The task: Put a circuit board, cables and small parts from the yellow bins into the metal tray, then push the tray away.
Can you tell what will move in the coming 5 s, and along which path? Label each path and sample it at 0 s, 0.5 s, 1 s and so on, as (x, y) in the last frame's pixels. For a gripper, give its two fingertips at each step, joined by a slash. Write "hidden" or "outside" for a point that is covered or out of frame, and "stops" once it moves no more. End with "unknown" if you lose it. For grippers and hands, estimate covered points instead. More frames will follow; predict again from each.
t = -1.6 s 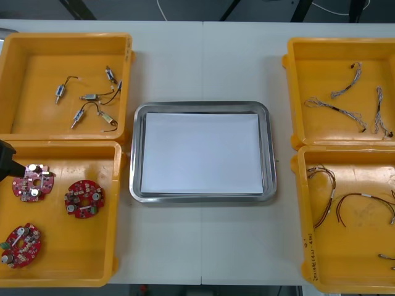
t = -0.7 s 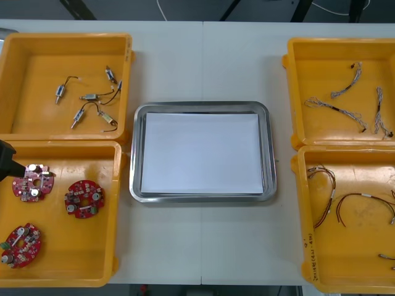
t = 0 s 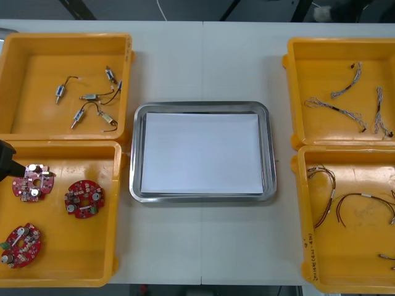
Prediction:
robot's left gripper: (22, 174)/outside (22, 174)/outside (22, 174)/outside (22, 174)/outside (22, 174)/outside (22, 174)/outside (22, 182)/outside (20, 181)/outside (18, 180)/outside (33, 181)/(10, 184) (40, 185)/(17, 189)

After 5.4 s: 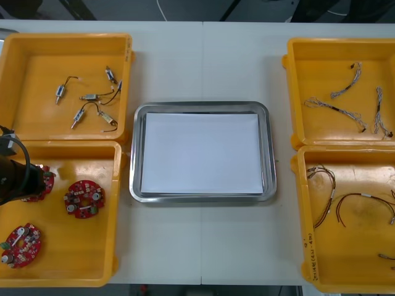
red round circuit board: (33, 183) (33, 183) (34, 183) (36, 183) (38, 183) (40, 183) (25, 178) (32, 147) (66, 133) (104, 140) (137, 153)
multicoloured wire harness: (393, 232) (393, 232) (393, 232) (393, 232) (393, 232) (393, 233) (394, 224) (394, 201) (392, 183) (375, 177) (373, 175)
robot's left gripper: (42, 188)/(20, 193) (47, 190)/(26, 196) (50, 194)/(29, 201) (50, 191)/(29, 198) (44, 195)/(38, 197) (48, 196)/(42, 198) (31, 194)/(24, 196) (32, 167)/(25, 168) (66, 149)/(59, 149) (104, 157)/(97, 157) (140, 172)/(133, 172)
robot's right gripper: outside outside (394, 236)/outside (393, 237)/outside outside outside outside outside outside (390, 182)/(391, 181) (389, 176)/(390, 176)

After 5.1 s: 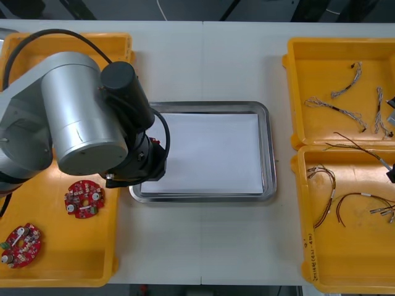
red round circuit board: (144, 156) (151, 162) (158, 168) (162, 172) stops
multicoloured wire harness: (373, 174) (373, 173) (373, 173) (373, 173) (373, 173) (364, 169) (328, 166) (280, 167) (240, 165) (228, 167) (224, 171)
robot's left gripper: (147, 173)/(140, 174) (166, 183)/(160, 183) (171, 186)/(165, 186) (178, 186)/(158, 186) (178, 176)/(158, 176) (159, 143)/(138, 148) (115, 125)/(93, 125) (88, 106)/(66, 107) (77, 91)/(56, 90) (65, 91)/(47, 87) (60, 88)/(42, 84)
robot's right gripper: (389, 176)/(390, 176) (390, 175)/(391, 175) (391, 175)/(391, 175) (391, 175)/(391, 175) (391, 175)/(392, 174) (388, 173)/(388, 172) (340, 163)/(340, 163) (287, 164)/(287, 163) (252, 155)/(252, 154) (230, 161)/(230, 161) (230, 164)/(230, 163)

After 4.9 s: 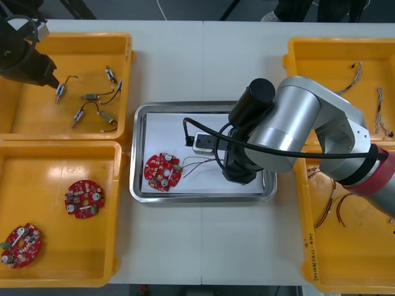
small metal solenoid with lead: (62, 89) (62, 89) (62, 89) (63, 91) (63, 93) (58, 88) (57, 72) (74, 67) (114, 85) (140, 103) (152, 116)
robot's left gripper: (58, 87)/(40, 84) (71, 89)/(55, 85) (71, 96)/(55, 91) (76, 97)/(60, 91) (71, 95)/(66, 93) (64, 93)/(59, 91) (64, 76)/(58, 74) (80, 71)/(73, 69) (117, 84)/(110, 85) (152, 104)/(145, 104) (156, 116)/(150, 116)
robot's right gripper: (230, 162)/(230, 162) (234, 166)/(235, 163) (234, 171)/(236, 153) (237, 166)/(240, 147) (259, 134)/(266, 114) (299, 114)/(313, 97) (340, 108)/(360, 95) (367, 114)/(389, 106) (381, 116)/outside (375, 109)/outside (383, 99)/outside

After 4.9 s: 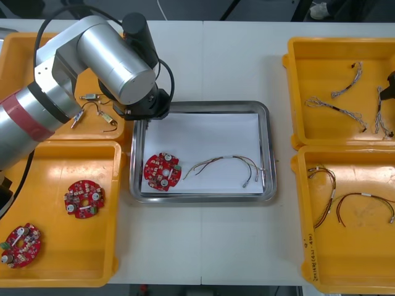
small metal solenoid with lead: (151, 115) (156, 123) (159, 126) stops
grey cable bundle: (381, 113) (381, 113) (381, 113) (381, 113) (381, 113) (381, 113) (381, 113) (383, 105) (390, 84) (354, 91) (306, 105)
robot's left gripper: (154, 115)/(148, 115) (161, 124)/(155, 124) (168, 126)/(151, 126) (171, 126)/(152, 125) (169, 112)/(149, 112) (128, 95)/(107, 95) (93, 96)/(72, 93) (78, 103)/(63, 94) (76, 101)/(60, 94) (77, 107)/(61, 99) (87, 113)/(71, 105)
robot's right gripper: (381, 99)/outside (380, 104)/outside (375, 107)/(394, 108) (371, 115)/(390, 116) (368, 113)/(386, 115) (365, 118)/(383, 119) (374, 119)/(374, 119) (378, 108)/(379, 108) (394, 93)/(394, 93) (390, 66)/(390, 66) (325, 82)/(326, 82)

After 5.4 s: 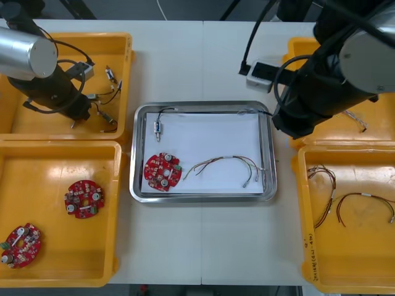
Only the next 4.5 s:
grey cable bundle: (268, 117) (217, 126) (223, 129) (224, 131) (223, 134) stops
small metal solenoid with lead: (81, 114) (81, 114) (81, 114) (79, 112) (68, 103) (61, 93) (61, 88) (65, 86) (88, 84) (127, 93)
robot's left gripper: (89, 118)/(74, 111) (91, 121)/(76, 113) (86, 118)/(81, 115) (85, 116)/(80, 114) (71, 105)/(65, 102) (66, 97)/(60, 93) (66, 90)/(60, 87) (70, 89)/(64, 86) (87, 90)/(80, 89) (130, 92)/(123, 90)
robot's right gripper: (279, 119)/(279, 119) (224, 129)/(224, 129) (227, 129)/(227, 129) (230, 131)/(230, 131) (229, 142)/(228, 124) (230, 151)/(229, 132) (262, 149)/(267, 129) (308, 147)/(322, 129) (363, 159)/(384, 148) (383, 159)/outside

